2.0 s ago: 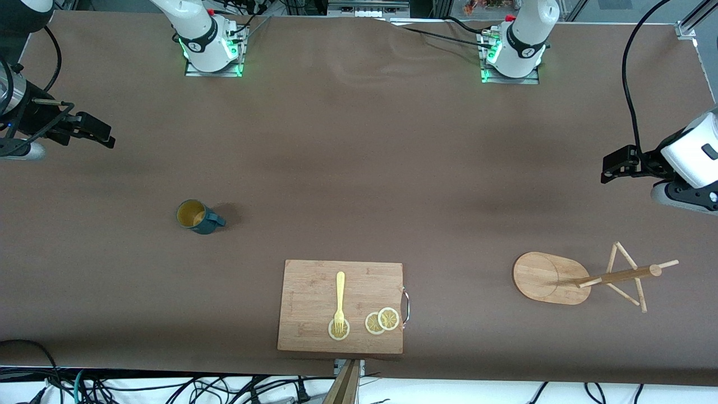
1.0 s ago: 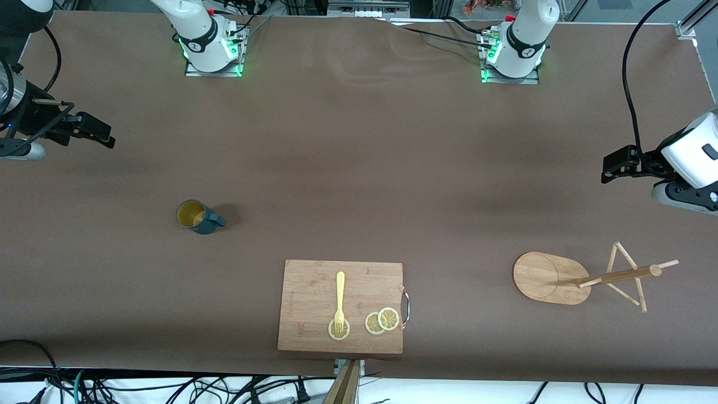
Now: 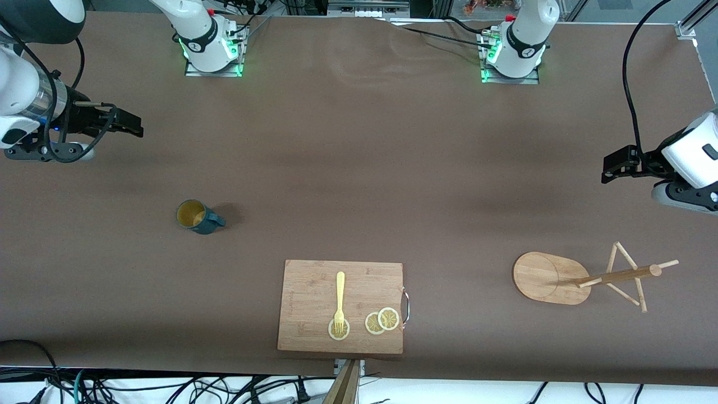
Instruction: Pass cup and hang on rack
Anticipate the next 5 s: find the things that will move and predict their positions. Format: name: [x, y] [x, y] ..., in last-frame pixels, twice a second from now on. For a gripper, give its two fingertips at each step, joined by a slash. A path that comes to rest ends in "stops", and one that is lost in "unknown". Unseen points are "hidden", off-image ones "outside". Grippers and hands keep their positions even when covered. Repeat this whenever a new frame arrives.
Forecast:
teal mug with yellow interior: [200, 217] [200, 217] [200, 217] [200, 217] [200, 217] [199, 218] [218, 213] [262, 201] [316, 187] [360, 187] [375, 188]
robot's left gripper: [605, 178]/[652, 189] [605, 178]/[652, 189] [605, 178]/[652, 189] [605, 178]/[652, 189] [605, 178]/[652, 189] [605, 178]/[652, 189] [605, 179]/[652, 189] [605, 179]/[652, 189] [604, 179]/[652, 189] [611, 182]/[658, 191] [594, 185]/[638, 195]
robot's right gripper: [99, 133]/[139, 133] [106, 150]/[145, 150] [125, 193]/[161, 193] [153, 204]/[184, 204] [157, 213]/[183, 214] [173, 217]/[180, 217] [177, 222]/[179, 222] [218, 208]/[219, 208] [296, 188]/[297, 188] [351, 184]/[353, 184] [356, 191]/[362, 191]

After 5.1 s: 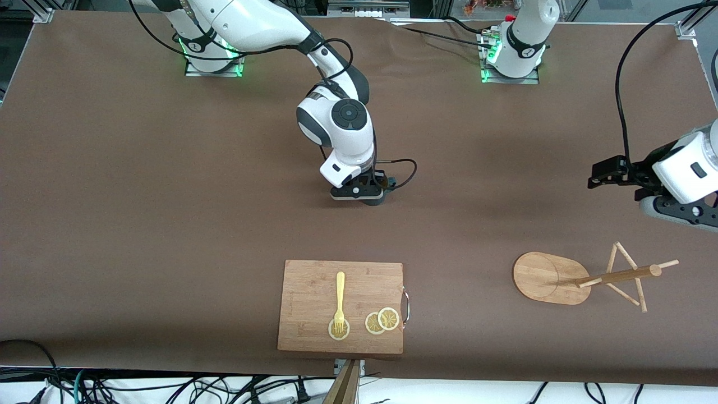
robot's left gripper: [591, 183]/[633, 194] [541, 164]/[568, 190] [504, 161]/[520, 193] [464, 164]/[471, 197] [434, 165]/[441, 196] [414, 168]/[421, 197] [399, 170]/[408, 196] [392, 170]/[402, 196] [384, 171]/[393, 198] [380, 173]/[389, 195] [383, 184]/[385, 190]
robot's right gripper: [354, 192]/[365, 191] [324, 200]/[356, 201] [244, 190]/[283, 189] [132, 174]/[176, 168] [86, 173]/[129, 164] [64, 165]/[104, 157] [64, 141]/[106, 139] [43, 139]/[84, 141] [51, 144]/[92, 144] stops

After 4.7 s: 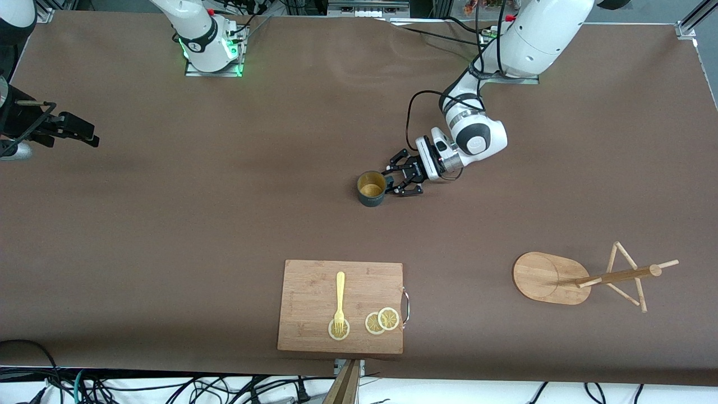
teal mug with yellow interior: [374, 189] [381, 199] [397, 206] [442, 203] [504, 188] [548, 180] [570, 184] [587, 206] [599, 230] [607, 239] [614, 246]
robot's left gripper: [380, 177]/[386, 192] [385, 188]/[388, 193] [400, 194]/[403, 201] [451, 194]/[454, 201] [516, 171]/[518, 178] [564, 159]/[565, 165] [580, 162]/[578, 164] [607, 181]/[602, 181] [614, 210]/[607, 210] [620, 220]/[612, 219] [630, 226]/[622, 225]
robot's right gripper: [54, 143]/[96, 143] [56, 143]/[98, 143] [58, 144]/[100, 143] [61, 144]/[102, 143] [68, 144]/[110, 142] [74, 141]/[116, 139] stops

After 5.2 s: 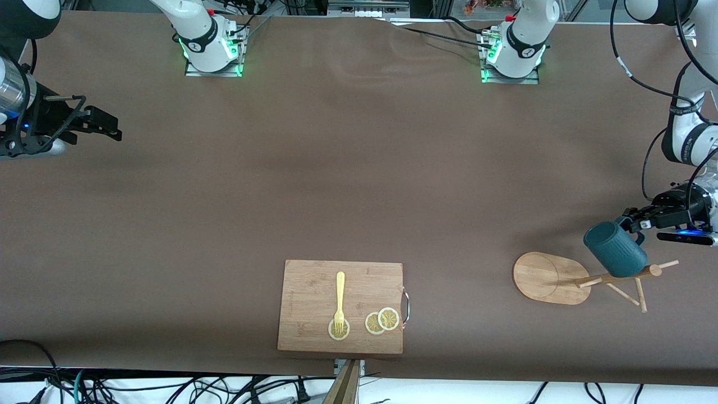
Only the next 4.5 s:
robot's left gripper: [629, 228]/[621, 228] [631, 233]/[623, 232] [627, 234]/[619, 233] [629, 235]/[615, 234] [646, 233]/[611, 232] [644, 206]/[618, 207] [643, 175]/[634, 179] [634, 164]/[655, 173] [608, 159]/[650, 166] [618, 141]/[665, 147]

